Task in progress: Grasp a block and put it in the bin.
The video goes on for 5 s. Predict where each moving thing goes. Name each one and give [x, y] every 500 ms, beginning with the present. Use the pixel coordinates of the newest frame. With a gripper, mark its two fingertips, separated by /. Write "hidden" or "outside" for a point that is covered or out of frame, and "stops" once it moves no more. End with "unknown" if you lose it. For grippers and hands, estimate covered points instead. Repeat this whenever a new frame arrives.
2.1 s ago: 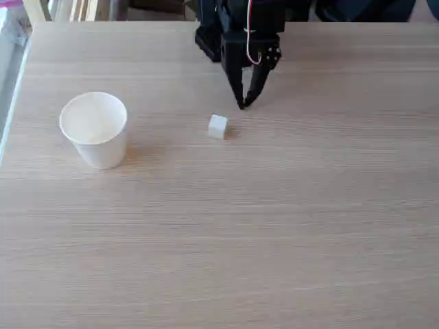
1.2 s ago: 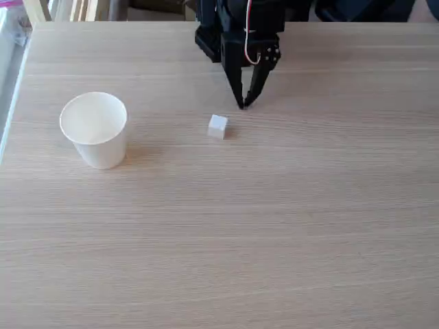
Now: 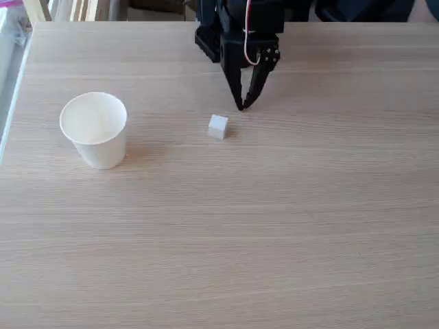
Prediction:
gripper: [243, 108]/[243, 108] [258, 111]/[258, 111] [221, 117]/[229, 119] [205, 112]/[231, 122] [211, 116]/[237, 124] [208, 119]/[234, 129] [207, 111]/[232, 122] [214, 114]/[241, 123] [213, 122]/[238, 130] [204, 128]/[229, 136] [201, 131]/[226, 138]

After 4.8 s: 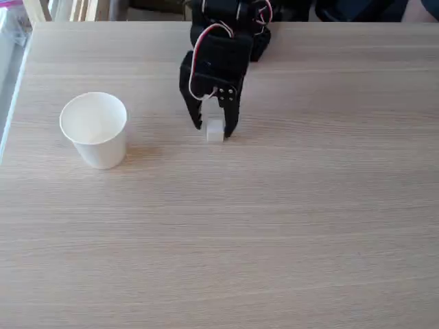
small white cube: [215, 130] [211, 130] [188, 130] [164, 129] [107, 124] [83, 119] hidden hidden hidden hidden hidden
gripper: [201, 131]/[227, 138] [202, 126]/[221, 132] [203, 126]/[215, 129] [176, 134]/[190, 138] [96, 116]/[111, 124] [81, 112]/[93, 120] [83, 111]/[109, 128] [120, 115]/[121, 115] [212, 125]/[212, 125] [239, 113]/[239, 113] [242, 107]/[242, 107]

